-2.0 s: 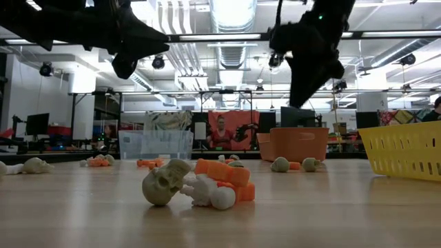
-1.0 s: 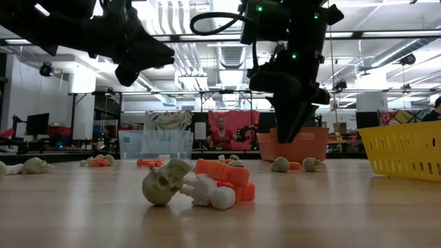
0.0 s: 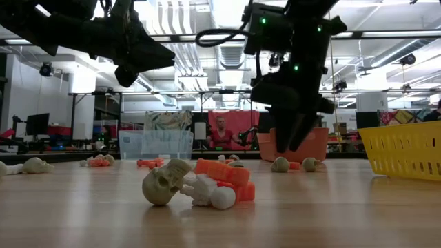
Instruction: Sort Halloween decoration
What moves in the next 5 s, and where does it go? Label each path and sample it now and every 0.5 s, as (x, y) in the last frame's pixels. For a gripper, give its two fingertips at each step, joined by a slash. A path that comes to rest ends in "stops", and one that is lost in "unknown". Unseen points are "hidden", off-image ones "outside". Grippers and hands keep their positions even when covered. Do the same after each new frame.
orange toy candy: (294, 166) (294, 166) (290, 161) (273, 134) (260, 100) hidden hidden hidden hidden hidden hidden
robot's left gripper: (173, 61)/(174, 56) (174, 61)/(174, 56) (174, 59)/(175, 55) (175, 56)/(175, 51) (175, 56)/(175, 51) (175, 56)/(175, 51) (174, 57)/(175, 52) (174, 58)/(175, 53) (173, 52)/(174, 46) (196, 74)/(197, 67) (199, 127)/(204, 124)
robot's right gripper: (281, 152)/(292, 150) (285, 166)/(293, 165) (284, 168)/(285, 168) (252, 122)/(253, 122) (250, 94)/(250, 94) (284, 128)/(285, 128) (283, 143)/(287, 142) (276, 126)/(283, 126) (264, 84)/(269, 86) (279, 77)/(281, 80) (295, 91)/(296, 94)

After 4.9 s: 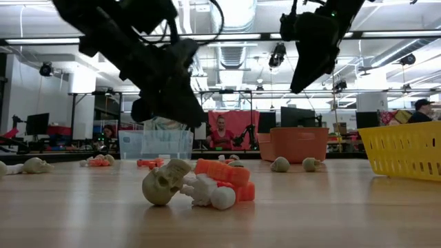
white toy bone: hidden hidden hidden hidden hidden hidden hidden (193, 127) (178, 132) (163, 137) (155, 145)
robot's left gripper: (200, 125)/(204, 121) (190, 134)/(194, 130) (189, 135)/(194, 131) (198, 144)/(207, 141) (196, 163)/(204, 161) (194, 171)/(200, 171) (197, 159)/(197, 159) (182, 97)/(182, 97) (155, 109)/(155, 109) (153, 131)/(153, 131) (155, 145)/(155, 145)
robot's right gripper: (294, 90)/(295, 93) (301, 93)/(302, 96) (306, 86)/(305, 90) (302, 84)/(302, 88) (301, 84)/(301, 88) (300, 83)/(299, 87) (298, 82)/(298, 86) (296, 81)/(296, 85) (291, 77)/(291, 81) (287, 79)/(287, 82) (287, 79)/(288, 82)

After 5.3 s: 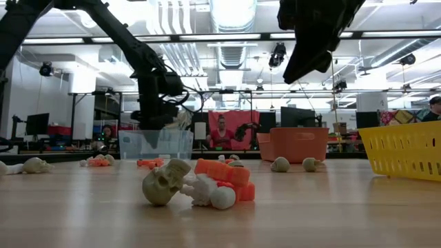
orange toy candy: (145, 163) (145, 163) (145, 163) (145, 163) (145, 163) (145, 163) (145, 163) (146, 163) (157, 138) (175, 96) (193, 54)
robot's left gripper: (152, 145)/(153, 145) (149, 144)/(151, 145) (152, 123)/(155, 123) (158, 109)/(159, 108) (145, 124)/(144, 123) (145, 141)/(142, 143) (147, 148)/(145, 151) (146, 158)/(146, 162) (145, 164)/(145, 167) (157, 150)/(157, 150) (194, 57)/(194, 57)
robot's right gripper: (286, 78)/(286, 81) (284, 77)/(285, 80) (283, 76)/(284, 80) (283, 76)/(284, 80) (284, 76)/(284, 79) (284, 75)/(285, 79) (281, 73)/(282, 77) (279, 72)/(280, 75) (280, 72)/(280, 76) (278, 74)/(278, 77) (241, 38)/(240, 41)

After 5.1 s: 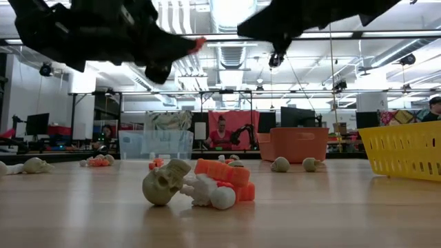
orange toy candy: (196, 45) (224, 26) (236, 18) (236, 17) (236, 22) (266, 68) (298, 120) hidden hidden hidden hidden
robot's left gripper: (196, 44)/(196, 44) (225, 27)/(225, 26) (235, 20)/(235, 20) (236, 16)/(236, 16) (236, 31)/(237, 24) (223, 96)/(226, 88) (220, 104)/(223, 96) (215, 113)/(218, 105) (189, 135)/(193, 128) (150, 124)/(154, 126) (82, 135)/(78, 139)
robot's right gripper: (238, 26)/(237, 29) outside/(233, 5) (235, 6)/(234, 13) (235, 8)/(234, 11) (235, 11)/(235, 11) (266, 76)/(267, 76) (296, 121)/(297, 121) (290, 130)/(294, 129) (283, 113)/(288, 113) (272, 83)/(276, 85) (275, 67)/(276, 69)

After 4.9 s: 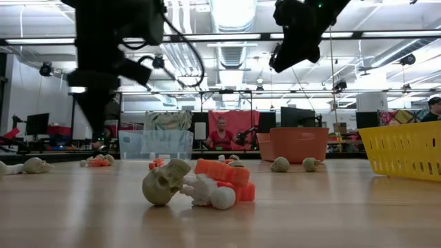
beige toy skull: (38, 166) (38, 166) (38, 166) (51, 158) (118, 119) (185, 81) (215, 45) (245, 9) (251, 4) stops
robot's left gripper: (96, 132)/(93, 136) (50, 145)/(45, 150) (45, 157)/(39, 164) (39, 169)/(32, 174) (76, 153)/(76, 154) (193, 75)/(192, 74) (234, 5)/(234, 3) outside outside (249, 0)/outside (248, 7)/outside
robot's right gripper: (274, 68)/(276, 71) (276, 64)/(276, 67) (275, 63)/(276, 67) (275, 64)/(276, 67) (278, 60)/(278, 63) (273, 40)/(272, 45) (260, 20)/(257, 28) (249, 7)/(244, 23) (245, 4)/(242, 15) (244, 10)/(243, 14) (243, 9)/(242, 14)

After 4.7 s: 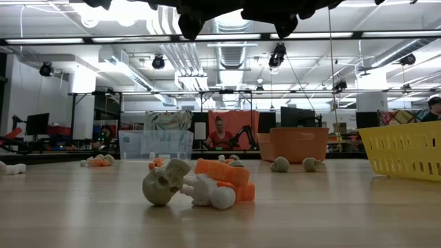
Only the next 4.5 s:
beige toy skull: (251, 3) (253, 1) (264, 1) hidden hidden hidden (420, 107) hidden hidden hidden
robot's left gripper: (249, 2)/outside (248, 7)/outside outside (317, 5)/(319, 1) outside (302, 4)/(303, 1) outside outside outside outside
robot's right gripper: (244, 9)/(242, 14) (245, 8)/(244, 12) (265, 11)/(263, 15) (288, 20)/(285, 24) (323, 16)/(319, 20) (346, 53)/(344, 57) (428, 107)/(429, 107) outside outside outside

